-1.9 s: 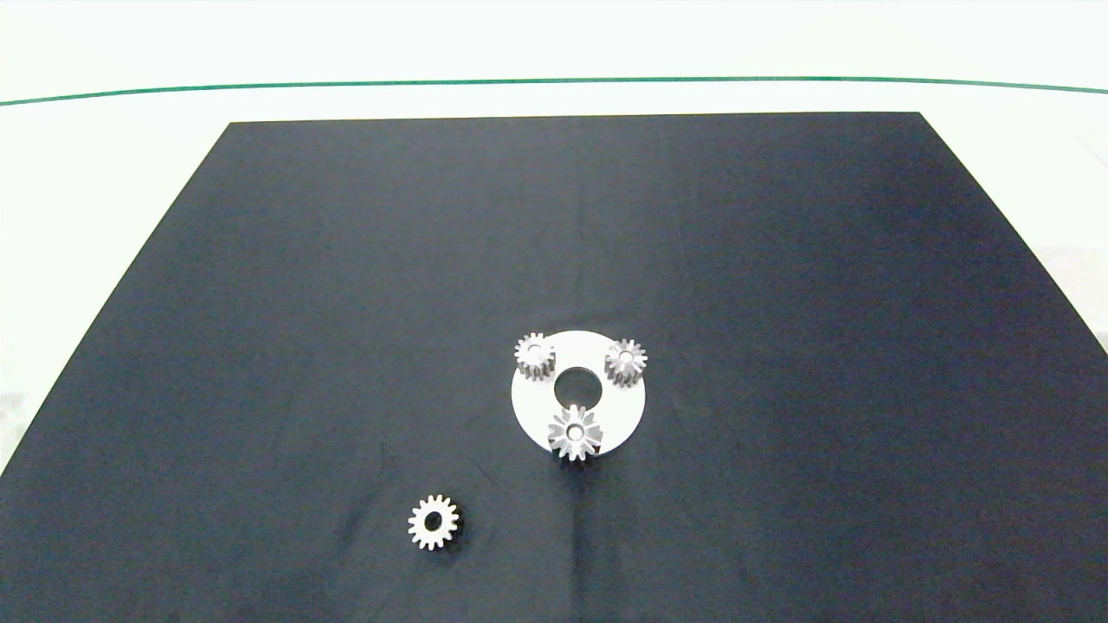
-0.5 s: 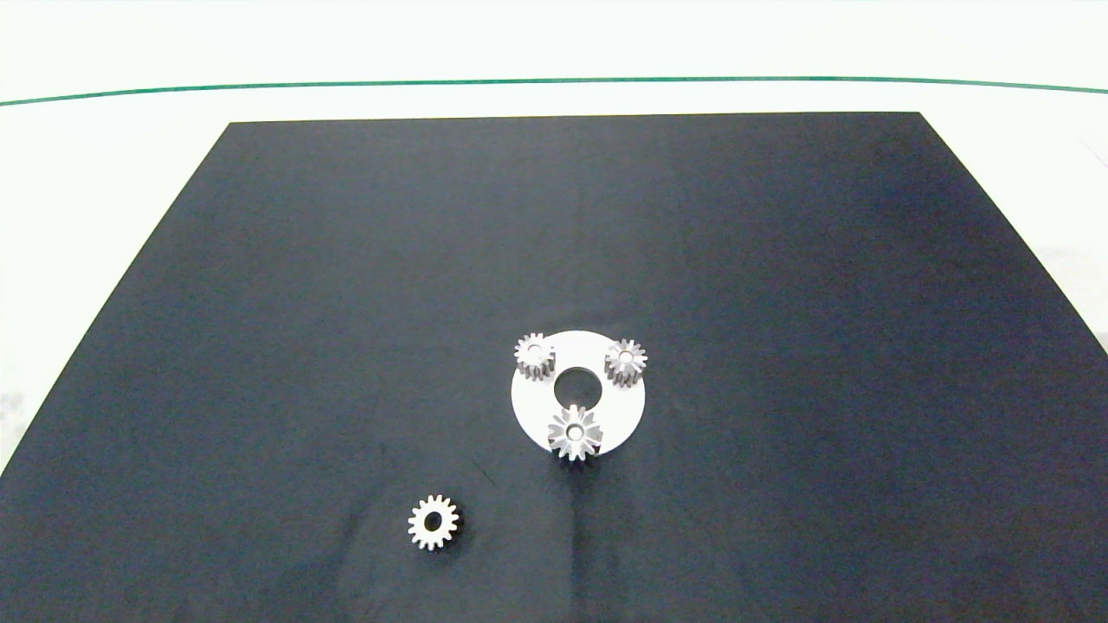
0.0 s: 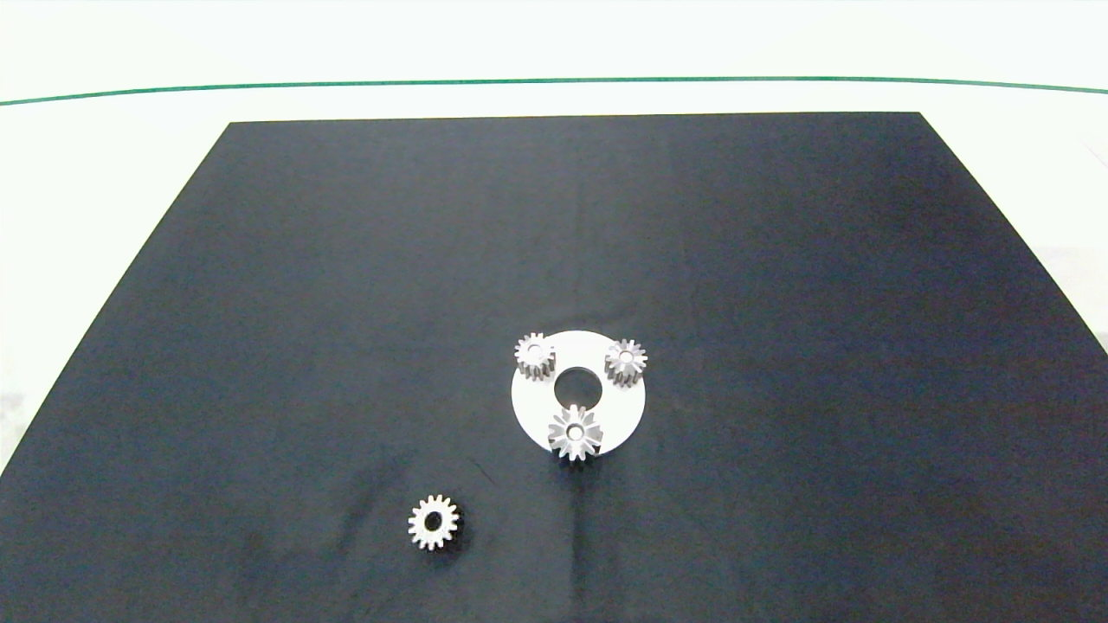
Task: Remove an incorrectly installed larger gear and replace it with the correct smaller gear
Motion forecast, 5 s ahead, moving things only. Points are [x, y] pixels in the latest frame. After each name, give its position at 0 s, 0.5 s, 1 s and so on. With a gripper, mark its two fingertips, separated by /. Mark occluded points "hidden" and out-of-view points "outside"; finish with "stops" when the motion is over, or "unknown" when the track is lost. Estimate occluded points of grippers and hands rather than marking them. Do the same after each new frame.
robot's left gripper: outside outside outside/[84, 446] outside/[119, 443] outside/[77, 438] outside/[58, 443] outside/[54, 448] outside/[46, 449] outside/[35, 448] stops
robot's right gripper: outside outside outside [1071, 493]/outside [919, 446]/[1015, 378] [773, 491]/[832, 377] [649, 463]/[696, 359] [593, 467]/[634, 365] [555, 479]/[596, 375] [549, 478]/[583, 392] [554, 467]/[581, 400]

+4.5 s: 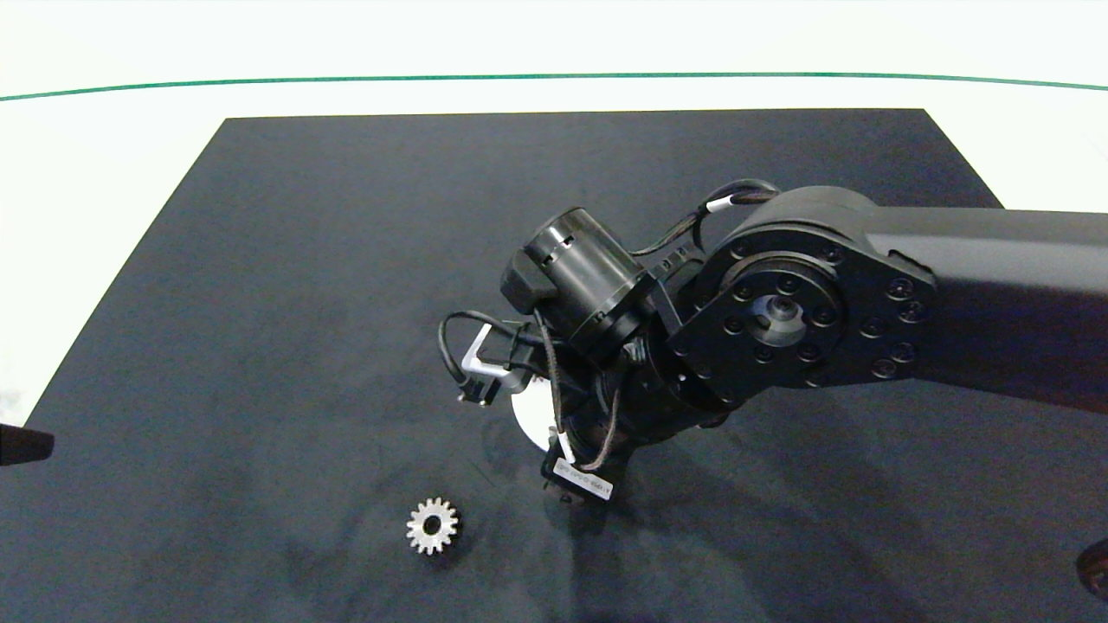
large silver gear: hidden hidden hidden hidden hidden hidden hidden [717, 472] [746, 497] [760, 507] [762, 507]
robot's right gripper: [549, 478]/[584, 390] [553, 469]/[580, 400] [561, 456]/[583, 403] [570, 448]/[585, 410] [574, 444]/[584, 420] [574, 427]/[579, 417] [605, 413]/[606, 413] [707, 466]/[708, 465] [751, 500]/[752, 499] [730, 554]/[779, 458] [732, 547]/[789, 452]

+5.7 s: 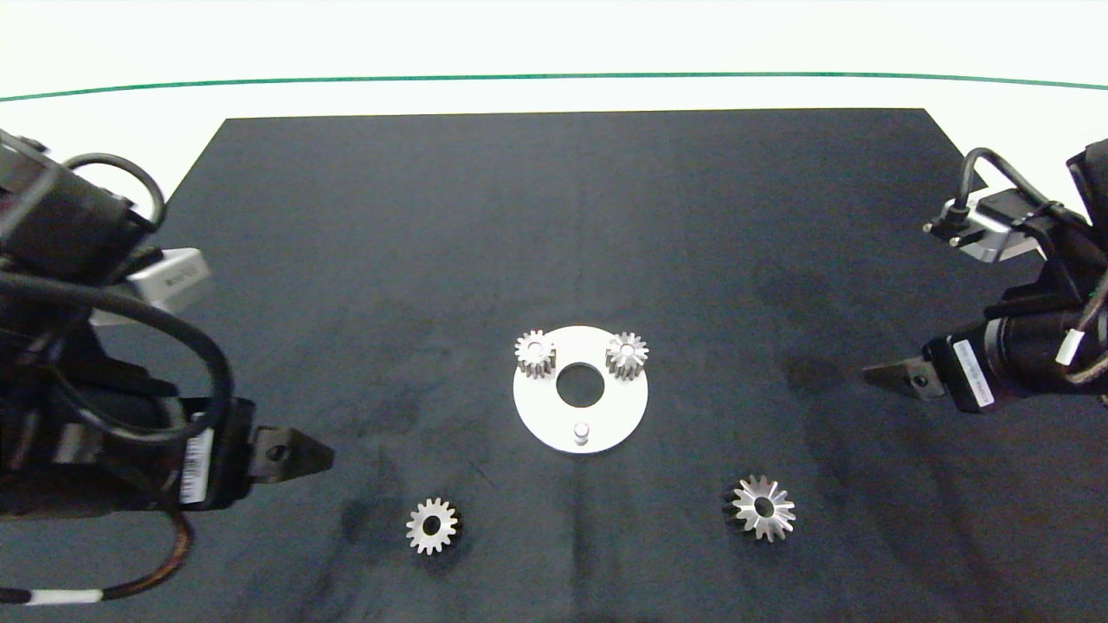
robot's left gripper: [183, 462]/[320, 461] [299, 522]/[427, 532] [351, 521]/[475, 523] [348, 516]/[468, 519] [368, 522]/[484, 526] [386, 532]/[484, 537] [398, 531]/[478, 534] [415, 530]/[476, 532] [419, 531]/[472, 533] [429, 531]/[465, 533] [428, 531]/[446, 532]
robot's right gripper: [871, 370]/[975, 331] [925, 353]/[1044, 329] [918, 352]/[1033, 327] [910, 359]/[1024, 332] [909, 360]/[1022, 333] [907, 360]/[1019, 334] stops

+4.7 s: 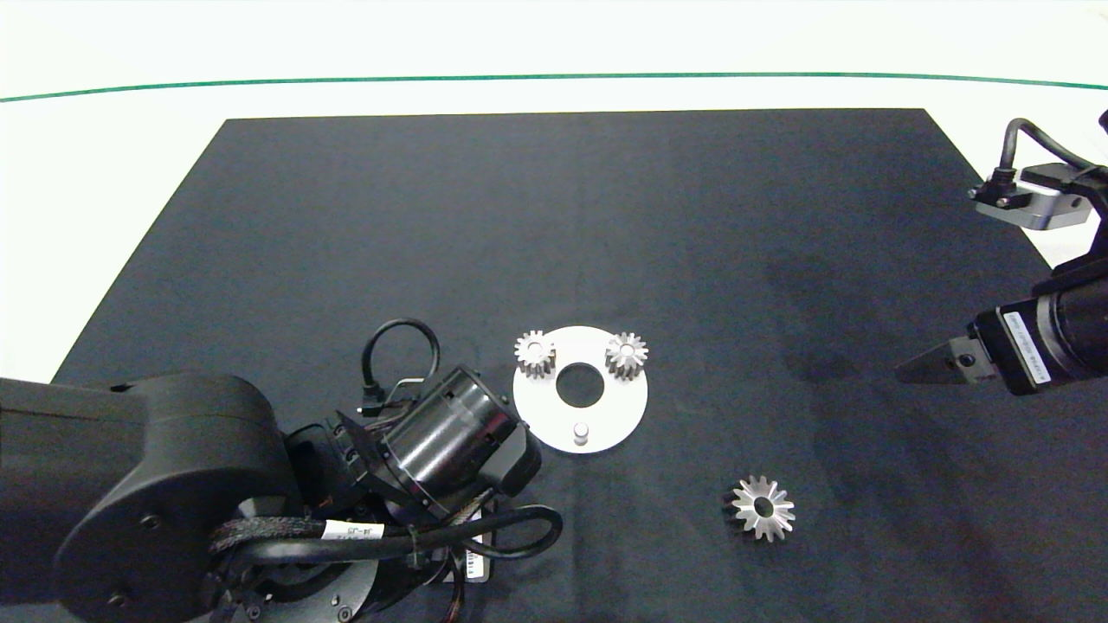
robot's left gripper: [431, 533]/[461, 534] [430, 531]/[443, 532] [439, 527]/[443, 528] [438, 523]/[438, 523] [475, 486]/[475, 486] [569, 420]/[569, 420] [594, 444]/[594, 444] [578, 423]/[578, 423] [587, 423]/[587, 423] stops
robot's right gripper: [904, 367]/[1015, 340] [903, 367]/[1013, 340] [902, 368]/[1012, 341] [902, 368]/[1012, 341] [950, 353]/[1070, 328] [1054, 327]/outside [1081, 319]/outside [1079, 317]/outside [1078, 316]/outside stops

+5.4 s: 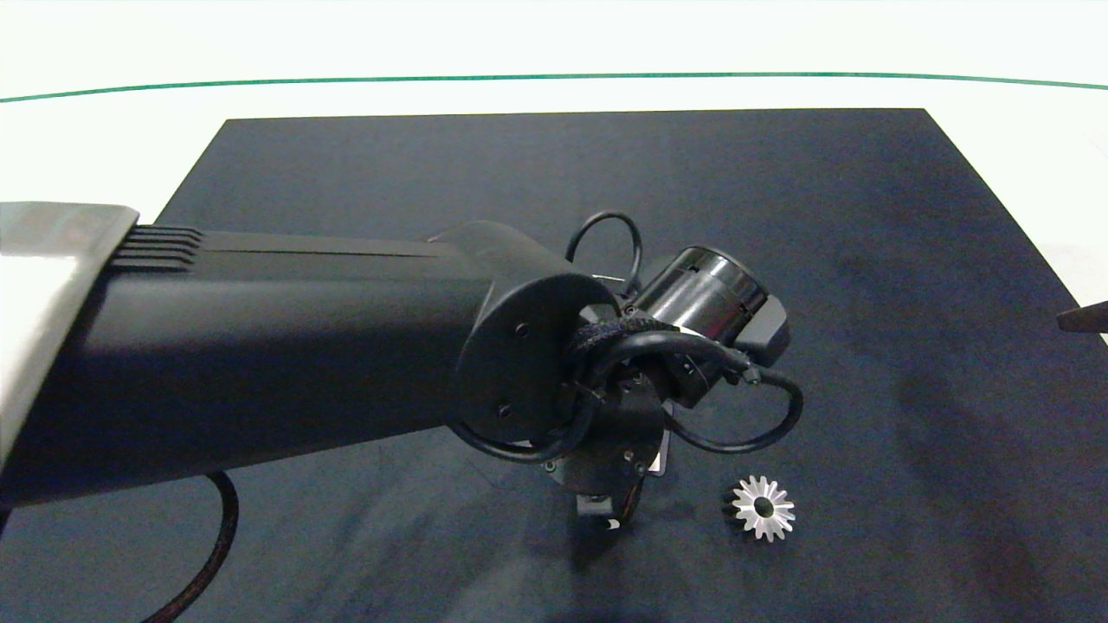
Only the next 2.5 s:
robot's left gripper: [593, 424]/[593, 424] [585, 428]/[585, 428] [534, 416]/[639, 441] [509, 416]/[618, 439] [255, 385]/[401, 379] [83, 369]/[255, 343]
robot's right gripper: [1073, 316]/outside [1073, 316]/outside [1072, 317]/outside [1072, 316]/outside [1054, 331]/outside [1034, 342]/outside

